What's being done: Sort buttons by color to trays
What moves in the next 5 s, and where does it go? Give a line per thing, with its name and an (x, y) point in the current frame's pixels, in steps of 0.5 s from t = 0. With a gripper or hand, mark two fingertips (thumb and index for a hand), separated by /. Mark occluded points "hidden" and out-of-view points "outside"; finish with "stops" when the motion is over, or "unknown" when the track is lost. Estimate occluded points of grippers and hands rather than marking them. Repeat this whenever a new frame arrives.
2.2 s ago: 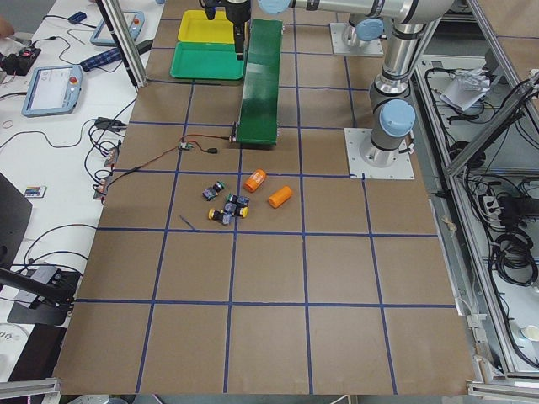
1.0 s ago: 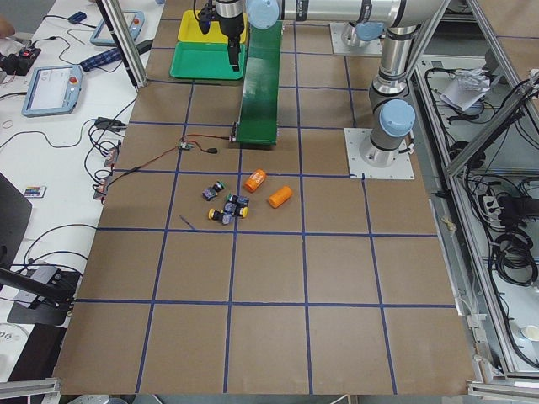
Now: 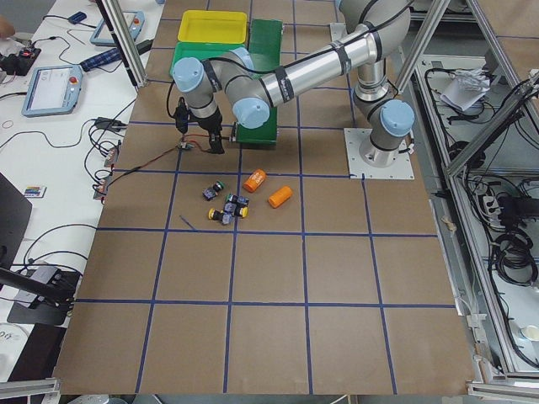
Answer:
orange cylinder with white print: (254, 180) (254, 180) (254, 180) (254, 180) (254, 180) (254, 174) (254, 163) (254, 152) (256, 134) (260, 115) (261, 107)
robot's left gripper: (222, 151)/(220, 130) (225, 167)/(223, 146) (240, 184)/(235, 165) (253, 189)/(246, 171) (257, 192)/(247, 175) (259, 188)/(248, 174) (258, 184)/(252, 175) (260, 161)/(253, 153) (264, 130)/(255, 123) (267, 113)/(258, 108) (269, 109)/(259, 104)

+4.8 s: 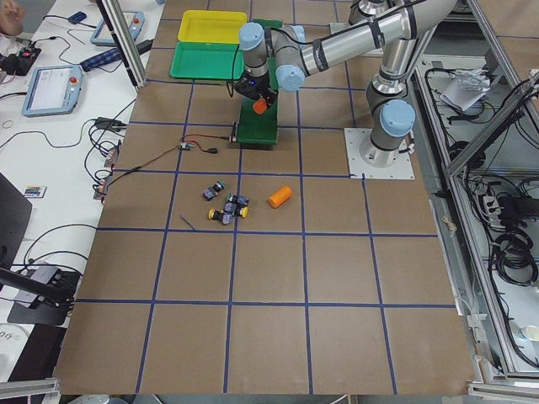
orange cylinder with white print: (262, 104) (260, 112) (258, 119) (258, 118) (258, 117) (259, 113) (258, 109) (258, 106) (258, 103) (258, 100) (258, 96)
plain orange cylinder: (280, 196) (280, 196) (280, 196) (280, 196) (280, 196) (280, 196) (280, 196) (280, 196) (280, 196) (273, 184) (265, 168)
person's hand: (17, 15)/(19, 8) (33, 20)/(40, 15) (49, 25)/(59, 20) outside outside outside outside outside outside outside outside
robot's left gripper: (269, 108)/(259, 103) (267, 114)/(258, 109) (264, 124)/(255, 119) (265, 126)/(249, 116) (263, 145)/(247, 131) (270, 181)/(255, 165) (280, 197)/(264, 182) (282, 203)/(266, 188) (286, 205)/(271, 191) (285, 201)/(276, 193) (275, 183)/(265, 176)
robot's right gripper: outside outside outside outside outside outside outside outside (258, 4)/outside stops

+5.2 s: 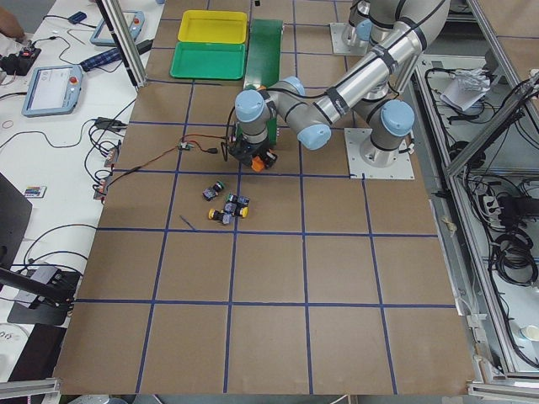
orange cylinder with white print: (258, 95) (258, 92) (258, 90) (259, 87) (259, 85) (259, 82) (259, 80) (260, 77) (260, 75) (260, 73) (261, 70)
plain orange cylinder: (261, 161) (260, 139) (258, 116) (258, 114) (259, 114) (259, 110) (259, 106) (259, 103) (259, 101) (259, 98) (259, 95)
robot's left gripper: (268, 168)/(258, 162) (264, 130)/(254, 126) (265, 115)/(254, 112) (265, 117)/(252, 114) (263, 116)/(243, 109) (238, 145)/(221, 130) (213, 184)/(202, 166) (214, 200)/(203, 182) (217, 202)/(206, 185) stops
robot's right gripper: (257, 7)/outside (260, 12)/(257, 1) (267, 23)/(257, 15) (271, 25)/(258, 19) (272, 27)/(258, 21) (271, 29)/(256, 25) stops

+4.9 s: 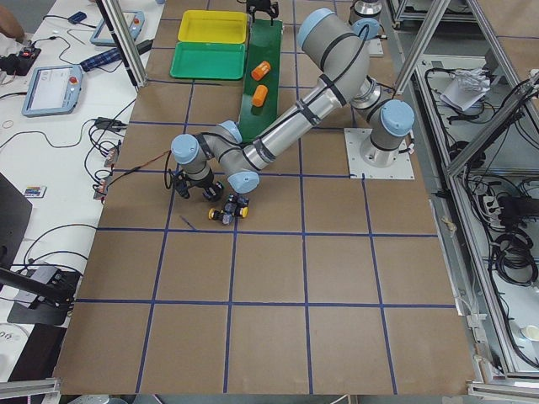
orange cylinder with white print: (261, 70) (261, 67) (262, 65) (262, 63) hidden hidden hidden (263, 53) (263, 50) (264, 49) (265, 46)
plain orange cylinder: (259, 95) (260, 92) (260, 90) (260, 87) (260, 84) hidden hidden hidden (262, 73) (262, 71) (262, 68)
green push button: (213, 190) (219, 177) (225, 163) (233, 148) (249, 126) (252, 121) (252, 118) (253, 115) (253, 112) (253, 109) (253, 107)
robot's left gripper: (217, 199)/(209, 187) (218, 193)/(213, 186) (221, 179)/(215, 172) (241, 152)/(233, 147) (257, 130)/(249, 126) (256, 124)/(248, 122) (261, 125)/(245, 119) (250, 165)/(235, 149) (227, 208)/(221, 187) (226, 233)/(224, 210) (231, 230)/(229, 206)
robot's right gripper: (271, 26)/(254, 24) (271, 28)/(254, 25) (271, 28)/(254, 26) (272, 29)/(255, 27) (272, 31)/(255, 29) (273, 32)/(256, 31) (274, 33)/(257, 32) (275, 33)/(258, 33) (276, 35)/(258, 34) (276, 37)/(259, 35) (277, 42)/(261, 39)

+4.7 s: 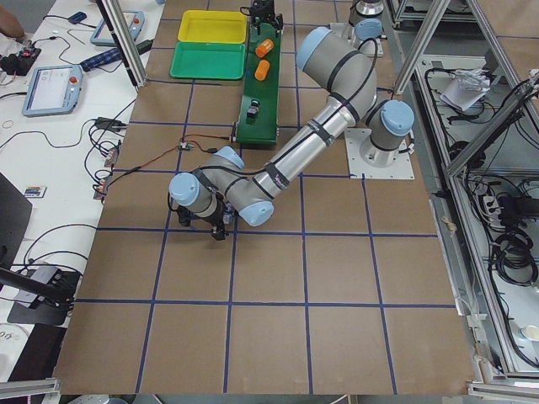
orange cylinder with white print: (264, 48) (265, 46) (265, 43) (266, 41) (266, 39) (267, 37) (267, 35) (268, 33) (268, 32) stops
plain orange cylinder: (262, 70) (262, 67) (262, 64) (263, 62) (263, 60) (263, 58) (264, 55) (264, 53) (264, 51) (264, 48) (264, 46)
green push button: (253, 109) (253, 106) (253, 102) (254, 100) (254, 97) (254, 94) hidden hidden hidden hidden hidden
yellow push button: (220, 216) hidden hidden hidden hidden hidden hidden hidden (234, 127) (245, 122) (252, 118)
yellow push button: (236, 210) hidden hidden hidden hidden (220, 205) stops
robot's left gripper: (227, 234)/(226, 210) (232, 228)/(230, 204) (226, 227)/(226, 203) (226, 224)/(227, 207) (229, 218)/(229, 206) (226, 210)/(226, 198) (228, 178)/(227, 166) (235, 145)/(232, 134) (240, 128)/(238, 118) (250, 124)/(249, 114) (258, 125)/(258, 116)

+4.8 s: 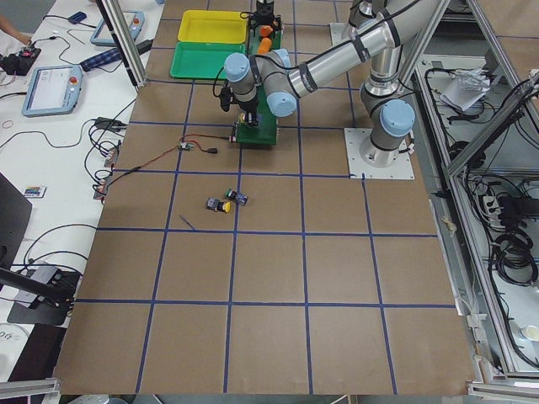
orange cylinder with white print: (268, 29) (267, 28) (267, 27) hidden hidden hidden hidden hidden hidden hidden (288, 12)
plain orange cylinder: (264, 47) (264, 45) (264, 42) (265, 40) (265, 39) (265, 37) (265, 35) (265, 34) hidden hidden hidden
green push button: hidden hidden hidden hidden hidden (257, 70) (257, 67) (258, 65) (258, 63) stops
yellow push button: (251, 119) (254, 117) (256, 115) (258, 113) (258, 111) (259, 108) (259, 106) (259, 103) hidden hidden hidden
yellow push button: (219, 205) (219, 205) (219, 205) (219, 205) (219, 205) (219, 205) (218, 204) (217, 203) (223, 178) (230, 149) (234, 131)
robot's left gripper: (255, 125)/(255, 116) (260, 127)/(259, 115) (245, 134)/(244, 114) (224, 164)/(227, 142) (204, 197)/(212, 175) (208, 217)/(216, 195) (213, 220)/(220, 199) (215, 210)/(218, 200) (217, 194)/(217, 184) (229, 163)/(224, 155) (244, 130)/(236, 126)

